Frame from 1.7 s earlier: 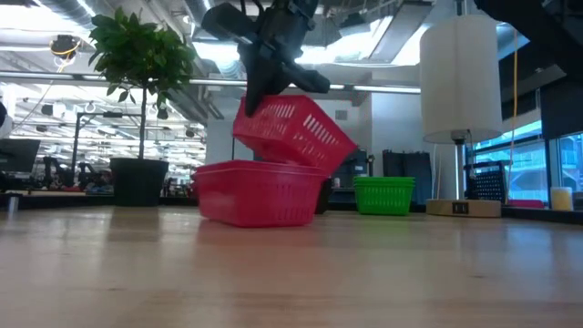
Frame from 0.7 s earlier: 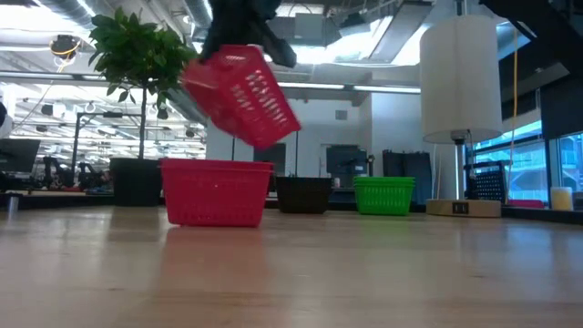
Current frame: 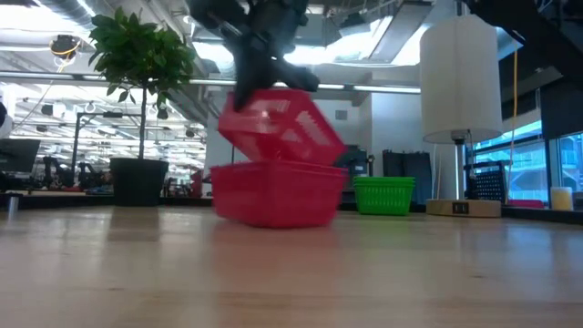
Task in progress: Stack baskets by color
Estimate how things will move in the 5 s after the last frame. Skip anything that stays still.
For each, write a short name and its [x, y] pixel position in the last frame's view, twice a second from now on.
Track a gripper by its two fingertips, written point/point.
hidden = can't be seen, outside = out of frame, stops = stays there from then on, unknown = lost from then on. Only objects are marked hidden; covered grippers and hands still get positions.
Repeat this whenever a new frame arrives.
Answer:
pink plastic basket: [281, 133] [307, 134] [312, 143] [307, 153] [308, 159] [307, 171] [305, 183] [304, 188] [304, 188] [275, 187] [249, 187]
pink plastic basket: [278, 192] [292, 193] [301, 193] [305, 193] [307, 193] [306, 193] [305, 193] [304, 193] [304, 193] [275, 192] [249, 191]
pink plastic basket: [278, 198] [292, 198] [301, 199] [305, 199] [307, 199] [306, 199] [305, 199] [304, 199] [304, 199] [275, 197] [249, 196]
robot's left gripper: outside outside outside outside outside outside outside [165, 7]/[165, 7] stops
robot's right gripper: [235, 109]/[235, 109] [272, 122]/[272, 122] [273, 121]/[276, 123] [270, 120]/[278, 124] [273, 122]/[273, 122] [272, 120]/[275, 122] [318, 124]/[319, 124] [364, 123]/[364, 123] [410, 182]/[410, 182] [320, 195]/[320, 195] [268, 182]/[268, 182]

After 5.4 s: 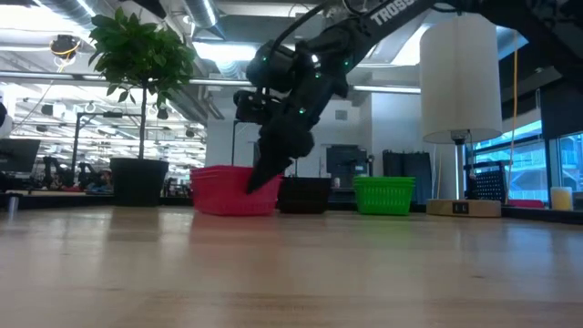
robot's left gripper: [165, 13]/[165, 13] [165, 14]/[165, 14] [157, 14]/[157, 14] outside outside outside outside outside [150, 41]/[150, 41] [160, 79]/[160, 79] [159, 92]/[159, 92]
robot's right gripper: [249, 192]/[249, 192] [231, 175]/[231, 175] [226, 95]/[226, 95] outside outside outside outside [497, 2]/[497, 2] [467, 34]/[467, 34] [463, 62]/[463, 62] [463, 82]/[462, 82]

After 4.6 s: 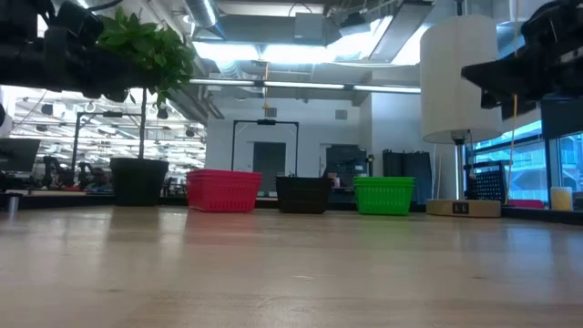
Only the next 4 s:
robot's left gripper: [159, 77]/[159, 77] [159, 92]/[159, 92] stops
robot's right gripper: [462, 70]/[462, 70] [463, 82]/[462, 82] stops

